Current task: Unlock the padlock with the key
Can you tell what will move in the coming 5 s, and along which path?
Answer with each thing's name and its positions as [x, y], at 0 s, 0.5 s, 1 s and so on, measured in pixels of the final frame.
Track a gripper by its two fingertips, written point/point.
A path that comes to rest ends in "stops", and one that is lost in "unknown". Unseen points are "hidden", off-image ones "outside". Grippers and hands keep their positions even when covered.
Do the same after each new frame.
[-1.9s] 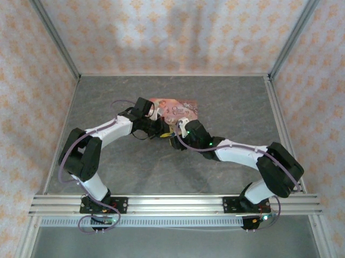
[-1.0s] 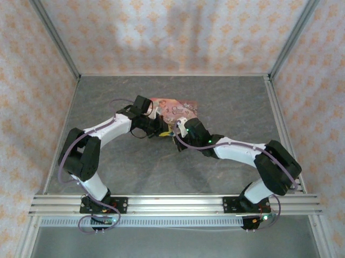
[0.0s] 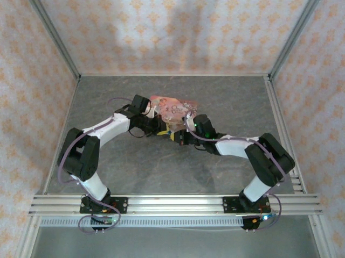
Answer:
small blue padlock: [169, 132] [170, 132] [171, 133] [171, 133] [170, 133] [170, 133] [170, 135] [171, 140] [168, 141] [167, 141] hidden
small metal key: [172, 136] hidden hidden [172, 137] [172, 137] [172, 137] [172, 138] [174, 143] hidden hidden hidden
robot's left gripper: [168, 131]/[168, 131] [170, 131]/[170, 131] [170, 131]/[170, 131] [170, 131]/[170, 131] [169, 132]/[169, 132] [169, 131]/[169, 131] [168, 136]/[169, 135] [167, 140]/[171, 138] [165, 142]/[169, 140] [159, 139]/[162, 137] [151, 134]/[155, 132]
robot's right gripper: [172, 137]/[172, 137] [171, 135]/[175, 134] [172, 140]/[177, 139] [173, 137]/[175, 136] [173, 137]/[173, 137] [172, 136]/[172, 136] [174, 137]/[177, 137] [175, 141]/[179, 141] [173, 147]/[178, 145] [167, 146]/[173, 143] [171, 144]/[173, 143]

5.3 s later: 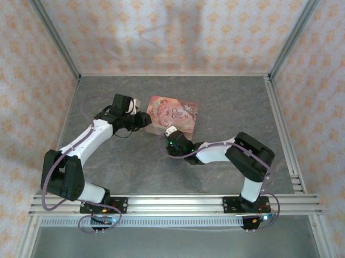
robot's left gripper: [146, 124]/[151, 122] [142, 119]/[147, 117] [142, 117]/[147, 115] [140, 116]/[146, 114] [144, 115]/[149, 113] [144, 116]/[149, 114] [137, 112]/[143, 110] [132, 122]/[139, 119] [137, 127]/[144, 124] [137, 128]/[144, 125] [123, 128]/[141, 122]
robot's right gripper: [171, 143]/[171, 143] [172, 143]/[172, 143] [172, 141]/[172, 141] [171, 140]/[171, 140] [167, 138]/[167, 138] [164, 139]/[164, 139] [172, 133]/[172, 133] [201, 122]/[201, 122] [216, 125]/[216, 125] [215, 130]/[215, 130] [214, 122]/[232, 125]

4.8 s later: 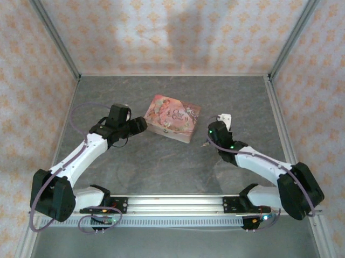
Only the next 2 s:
robot's left gripper: [133, 129]/[144, 124] [106, 119]/[125, 113] [89, 126]/[108, 121] [96, 125]/[115, 120] [100, 121]/[119, 118]
robot's right gripper: [214, 127]/[222, 128] [229, 113]/[248, 120] [249, 120]/[267, 130] [241, 119]/[259, 127] [238, 118]/[256, 124]

